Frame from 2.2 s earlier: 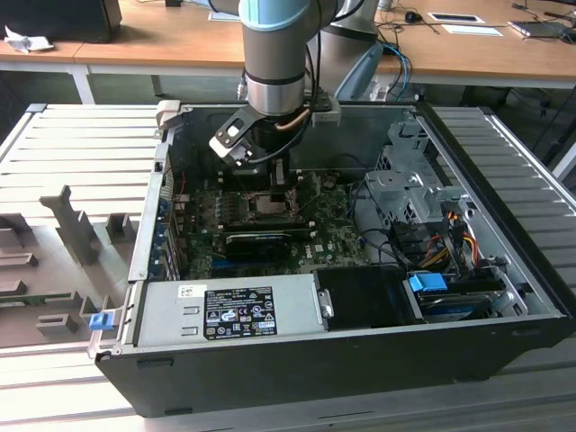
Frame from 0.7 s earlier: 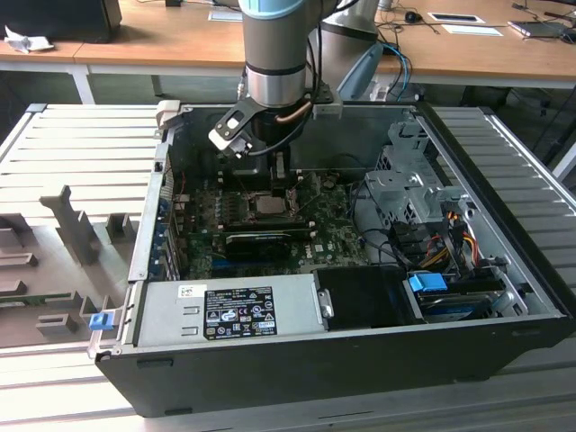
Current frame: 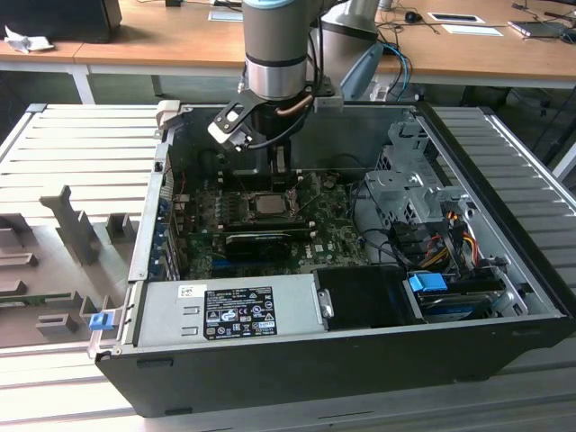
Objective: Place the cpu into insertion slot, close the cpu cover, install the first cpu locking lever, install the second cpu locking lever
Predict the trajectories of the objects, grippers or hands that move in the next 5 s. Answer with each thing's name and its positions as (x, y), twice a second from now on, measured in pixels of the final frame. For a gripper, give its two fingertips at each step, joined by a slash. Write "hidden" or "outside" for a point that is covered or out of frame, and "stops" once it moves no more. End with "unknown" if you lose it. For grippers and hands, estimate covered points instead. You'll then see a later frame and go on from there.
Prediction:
gripper: (281, 199)/(281, 199) (282, 198)/(282, 197) (282, 197)/(282, 197) (283, 191)/(283, 191) (284, 187)/(284, 187) (285, 183)/(285, 182) (287, 181)/(287, 181) (290, 180)/(290, 180) (297, 180)/(297, 180) (305, 179)/(305, 179) (312, 179)/(311, 179)

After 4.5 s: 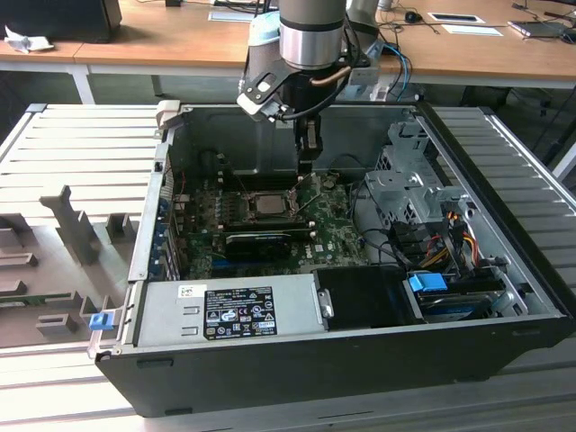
gripper: (305, 179)/(305, 179) (312, 179)/(311, 179) (315, 179)/(315, 178) (319, 178)/(319, 178) (324, 178)/(324, 177) (330, 177)/(329, 177) (332, 179)/(332, 179) (332, 184)/(332, 183) (334, 187)/(334, 187) (329, 192)/(329, 192) (326, 193)/(325, 192)

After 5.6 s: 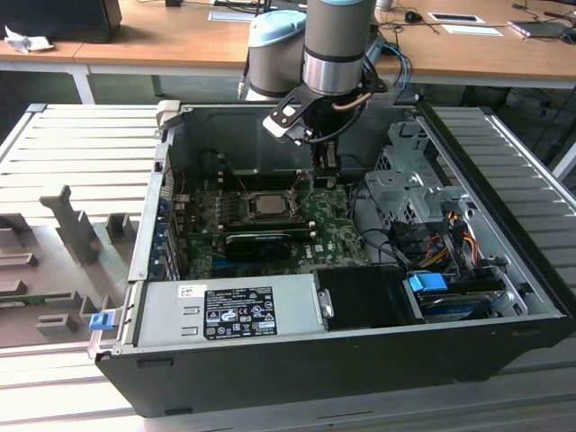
metal CPU socket cover: (301, 190) (301, 189) (300, 189) (299, 189) (298, 189) (298, 188) (297, 188) (296, 188) (295, 188) (293, 188) (289, 189)
gripper: (323, 193)/(323, 193) (320, 193)/(320, 193) (318, 193)/(318, 193) (317, 193)/(317, 193) (316, 193)/(316, 193) (315, 194)/(315, 193) (314, 194)/(314, 193) (312, 194)/(312, 193) (310, 194)/(310, 194) (307, 194)/(307, 194) (304, 194)/(304, 194)

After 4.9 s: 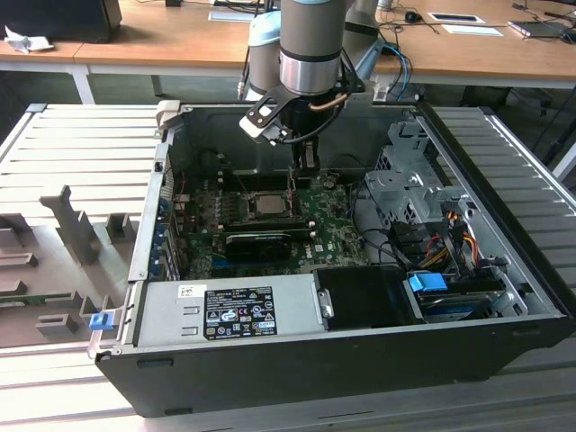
metal CPU socket cover: (292, 187) (279, 197) (272, 203) stops
gripper: (304, 194)/(304, 194) (301, 195)/(301, 195) (299, 199)/(299, 198) (292, 202)/(292, 202) (277, 205)/(277, 205) (270, 208)/(270, 208) (266, 212)/(266, 212) (264, 214)/(264, 214) (264, 212)/(264, 212) (266, 211)/(266, 210) (272, 210)/(272, 210)

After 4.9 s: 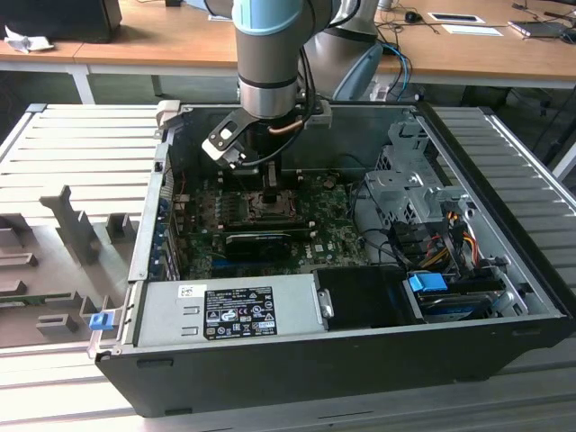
gripper: (272, 210)/(272, 210) (274, 210)/(274, 210) (274, 210)/(274, 210) (274, 209)/(274, 208) (274, 208)/(274, 208) (274, 207)/(274, 207) (274, 206)/(274, 206) (274, 205)/(274, 205) (274, 204)/(274, 204) (274, 201)/(274, 201) (274, 195)/(274, 194)

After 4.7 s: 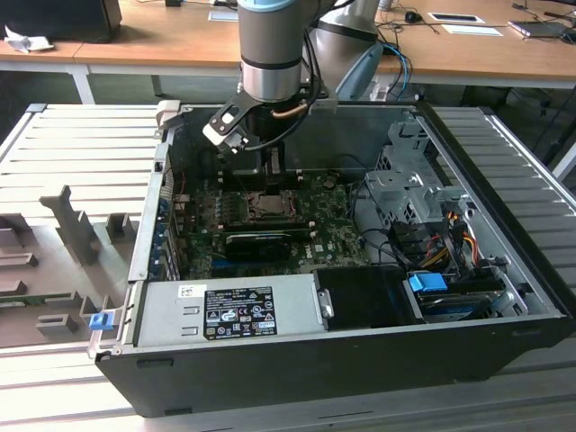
gripper: (274, 199)/(274, 199) (275, 191)/(275, 191) (275, 182)/(275, 182) stops

